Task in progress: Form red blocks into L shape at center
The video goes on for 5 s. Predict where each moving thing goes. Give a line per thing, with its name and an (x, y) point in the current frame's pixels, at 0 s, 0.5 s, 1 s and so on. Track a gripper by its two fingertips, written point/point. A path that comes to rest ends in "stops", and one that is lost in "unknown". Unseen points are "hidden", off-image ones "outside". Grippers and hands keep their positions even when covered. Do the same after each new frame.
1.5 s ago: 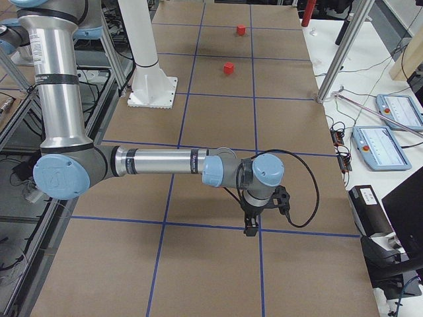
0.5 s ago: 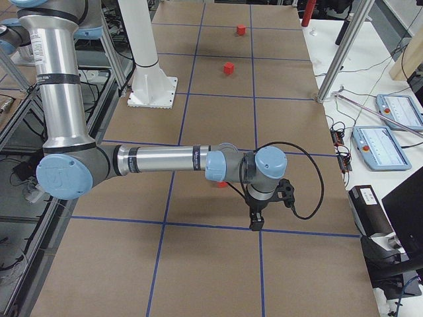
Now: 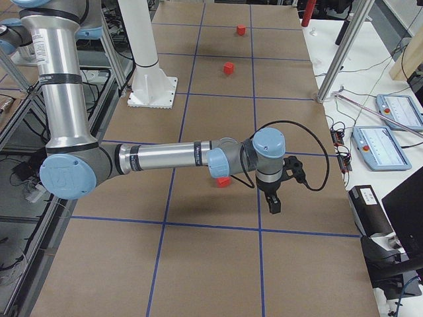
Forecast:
red block: (222, 179) (222, 179) (222, 179) (222, 179) (222, 179) (222, 178) (223, 175) (233, 145) (237, 122) (231, 109) (225, 96)
robot's right gripper: (263, 191)/(272, 212) (261, 159)/(272, 177) (245, 155)/(253, 170) (226, 164)/(233, 180) (220, 167)/(227, 183) (220, 170)/(226, 185) (222, 169)/(226, 178) (237, 142)/(240, 151) (237, 110)/(238, 117) (230, 94)/(230, 100) (226, 89)/(225, 95)

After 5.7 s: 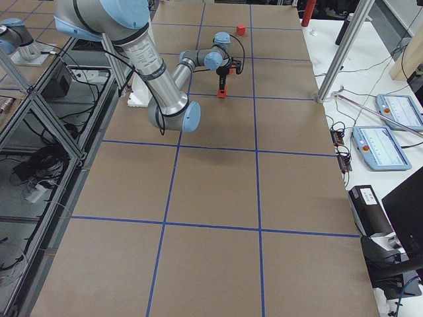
robot's left gripper: outside outside outside outside outside outside/(250, 5) (251, 23)/(244, 27) (236, 49)/(230, 52) (231, 57)/(225, 62) (234, 62)/(229, 67) (234, 63)/(228, 69)
robot's right gripper: (223, 88)/(223, 94) (223, 89)/(222, 95) (223, 89)/(222, 95) (223, 87)/(222, 95) (232, 84)/(231, 94) (253, 97)/(255, 108) (267, 135)/(273, 150) (252, 177)/(258, 196) (250, 183)/(254, 202) stops

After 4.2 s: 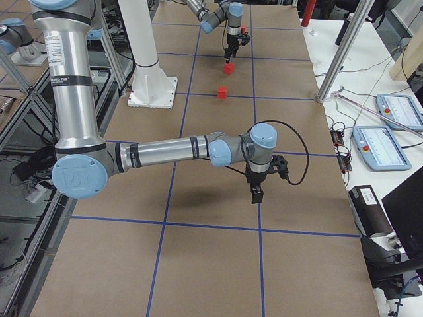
red block: (229, 68) (229, 68) (229, 68) (229, 68) (229, 68) (230, 69) (232, 71) (236, 77) (239, 86) (236, 89) (234, 91)
robot's left gripper: (233, 59)/(227, 65) (234, 63)/(228, 69) (233, 63)/(227, 70) (232, 65)/(227, 71) (231, 66)/(227, 71) (231, 67)/(228, 71) (233, 67)/(229, 71) (240, 75)/(237, 80) (240, 85)/(239, 90) (236, 88)/(235, 93) (235, 88)/(235, 94)

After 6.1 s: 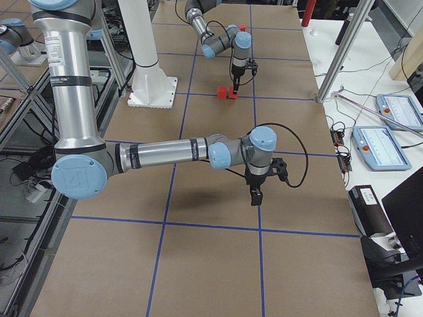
robot's left gripper: (235, 89)/(234, 95) (234, 90)/(233, 95) (233, 90)/(233, 96) (233, 90)/(232, 96) (233, 90)/(232, 96) (233, 90)/(232, 95) (233, 90)/(232, 95) (233, 90)/(232, 95) (233, 89)/(232, 95) (235, 83)/(234, 92) (235, 67)/(231, 74)

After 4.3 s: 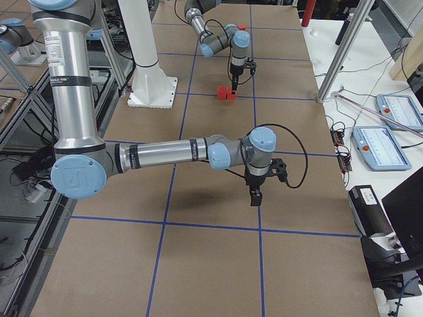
robot's left gripper: (234, 87)/(233, 94) (235, 74)/(232, 81) (238, 49)/(231, 55) (241, 31)/(232, 34) (243, 24)/(234, 27) (241, 25)/(233, 28) (242, 25)/(233, 28) (243, 26)/(234, 29) stops

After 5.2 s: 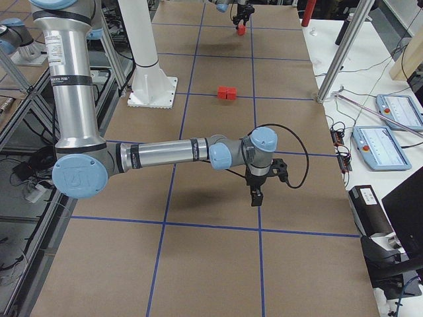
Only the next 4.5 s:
red block: (241, 30) (244, 30) (247, 30) (252, 33) (256, 39) (249, 51) (242, 62) (237, 72) (234, 78) (231, 83)
robot's left gripper: (243, 29)/(236, 31) (242, 30)/(235, 31) (245, 30)/(239, 31) (258, 29)/(251, 31) (260, 40)/(252, 42) (253, 51)/(246, 52) (244, 64)/(236, 64) (240, 74)/(232, 73) (237, 80)/(229, 79) (235, 83)/(227, 83)

